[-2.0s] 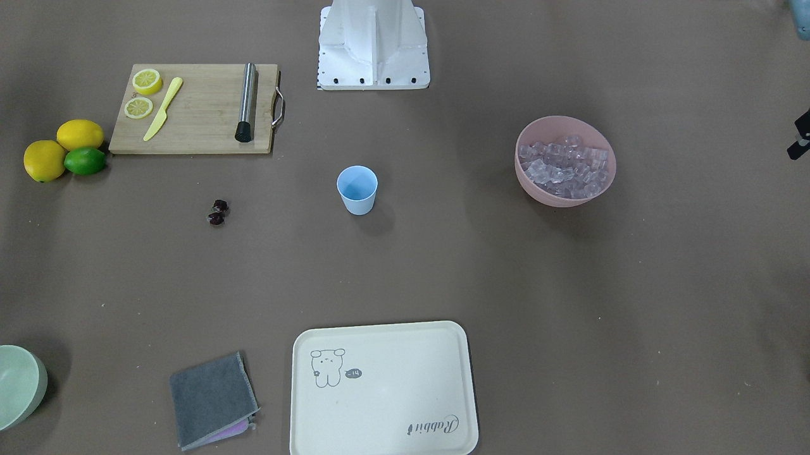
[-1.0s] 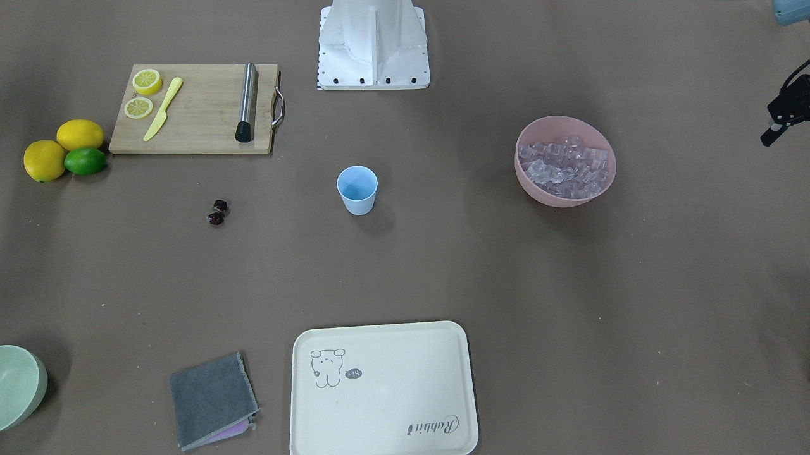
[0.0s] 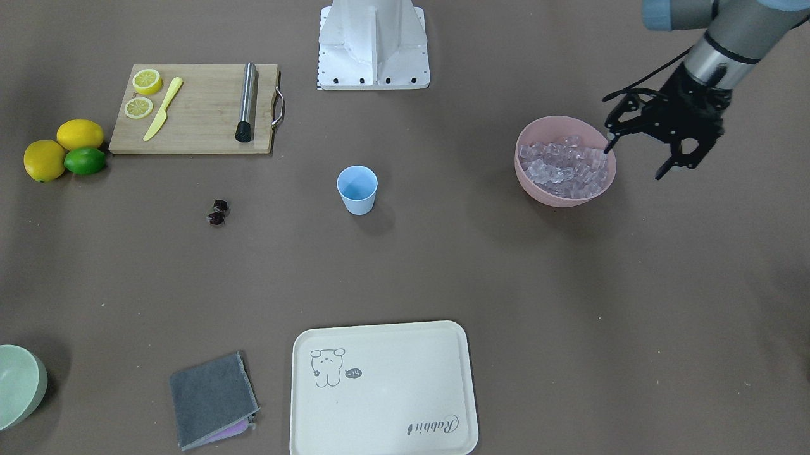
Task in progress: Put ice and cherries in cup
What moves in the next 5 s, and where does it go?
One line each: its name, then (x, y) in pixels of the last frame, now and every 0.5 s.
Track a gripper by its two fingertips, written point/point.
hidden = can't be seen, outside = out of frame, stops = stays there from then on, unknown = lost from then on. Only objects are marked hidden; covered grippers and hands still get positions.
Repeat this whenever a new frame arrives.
clear ice cube: (539, 171) (539, 171) (539, 171) (539, 171) (539, 171) (539, 172) (539, 172) (539, 173) (538, 174) (525, 171) (501, 166)
robot's left gripper: (660, 177)/(613, 153) (589, 176)/(551, 153) (567, 179)/(540, 162) (557, 177)/(531, 160) (548, 179)/(523, 161) (548, 182)/(523, 165) (552, 182)/(527, 166) (549, 183)/(530, 170) (543, 179)/(534, 173) (546, 175)/(536, 169) (543, 161)/(533, 155)

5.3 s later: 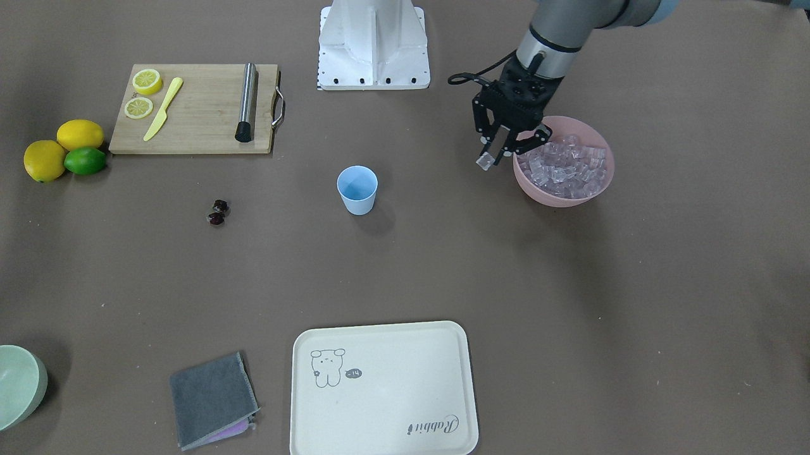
clear ice cube: (485, 162) (421, 164) (363, 166) hidden hidden hidden hidden hidden hidden hidden hidden
robot's left gripper: (497, 163)/(487, 157) (405, 166)/(394, 160) (372, 167)/(362, 162) (377, 172)/(346, 156) (453, 181)/(411, 160) (546, 172)/(504, 154) (572, 176)/(533, 160) (558, 174)/(522, 159) (556, 173)/(523, 159) (554, 177)/(521, 163) (547, 178)/(526, 168)

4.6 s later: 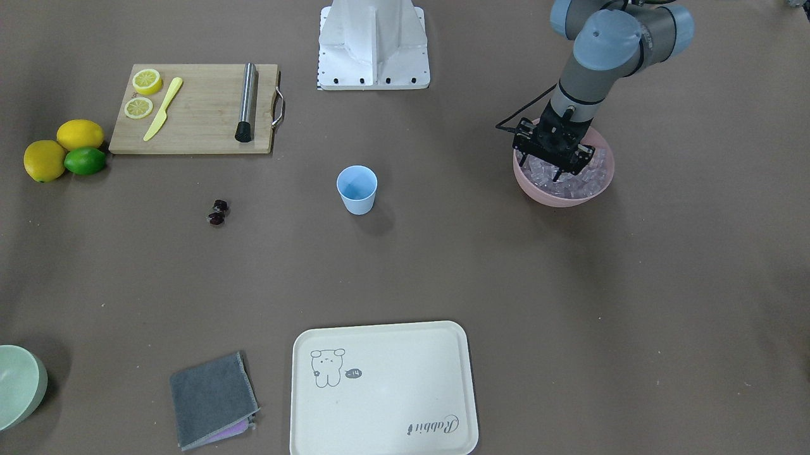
clear ice cube: (537, 168) (537, 169) (506, 163) (473, 155) (440, 152) (407, 168) (374, 184) (356, 193) stops
robot's left gripper: (554, 179)/(522, 164) (543, 176)/(528, 169) (540, 169)/(531, 164) (516, 162)/(506, 157) (434, 156)/(423, 151) (367, 168)/(356, 164) (355, 184)/(342, 179) (448, 177)/(401, 158) (547, 168)/(503, 147) (569, 180)/(530, 160) (569, 184)/(535, 167)

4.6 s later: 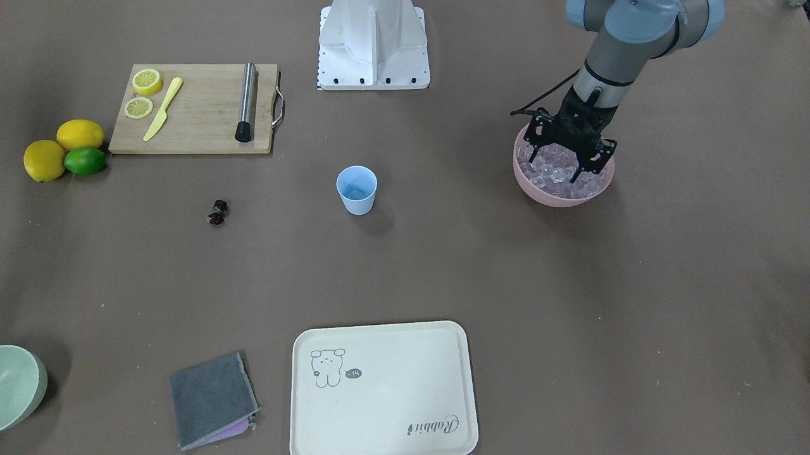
robot's left gripper: (570, 181)/(533, 162) (566, 184)/(534, 168) (559, 184)/(529, 169) (549, 182)/(530, 172) (534, 176)/(534, 176) (544, 180)/(533, 175) (564, 180)/(523, 162) (554, 181)/(517, 164) (549, 181)/(519, 167) (549, 183)/(522, 171) (548, 189)/(524, 179)

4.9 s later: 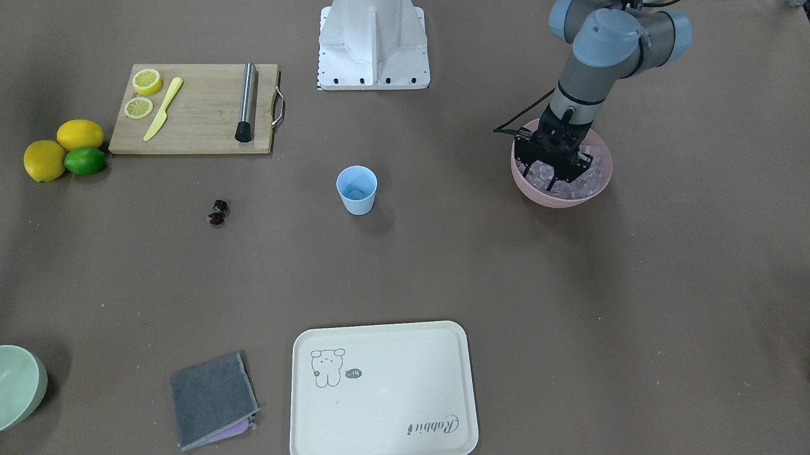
clear ice cube: (540, 176) (535, 174) (524, 172) (458, 172) (392, 173) (366, 180) (363, 191) stops
robot's left gripper: (547, 189)/(524, 178) (539, 188)/(529, 183) (530, 178)/(519, 173) (442, 173)/(432, 169) (380, 175)/(369, 171) (366, 182)/(355, 178) (380, 195)/(345, 183) (473, 203)/(427, 186) (533, 199)/(486, 182) (577, 197)/(530, 179) (598, 196)/(550, 178)
robot's right gripper: outside outside outside outside outside (48, 160)/(1, 183) (157, 179)/(111, 199) (217, 186)/(177, 202) (230, 190)/(197, 199) (225, 196)/(198, 202) (229, 203)/(204, 204)

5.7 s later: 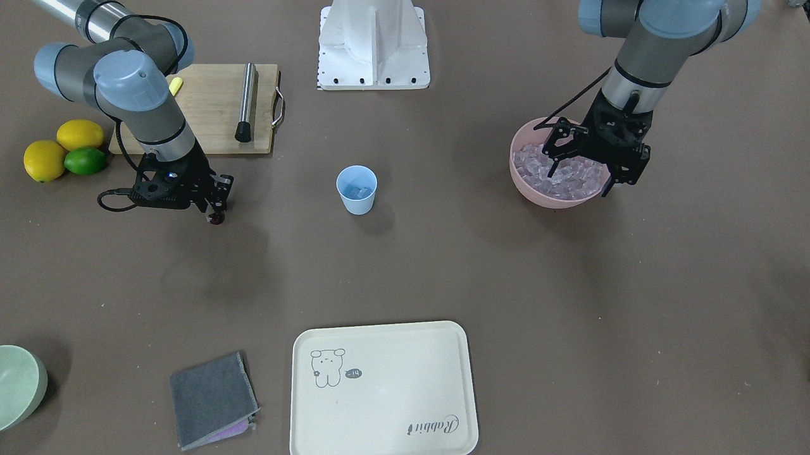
pair of dark cherries: (216, 212) (229, 211) (272, 199) (315, 182) (351, 166) (356, 171) (356, 179) (353, 188) stops
robot's left gripper: (601, 194)/(552, 176) (602, 194)/(553, 177) (664, 190)/(615, 171) (712, 185)/(662, 167) (710, 182)/(660, 164) (713, 182)/(663, 164) (714, 183)/(664, 165) (739, 182)/(688, 168) outside/(771, 160) outside outside
robot's right gripper: (221, 211)/(205, 210) (215, 210)/(214, 210) (251, 200)/(250, 200) (318, 171)/(317, 172) (347, 159)/(346, 159) (352, 159)/(351, 159) (355, 170)/(350, 171) (329, 179)/(295, 184) (139, 207)/(81, 221) outside outside

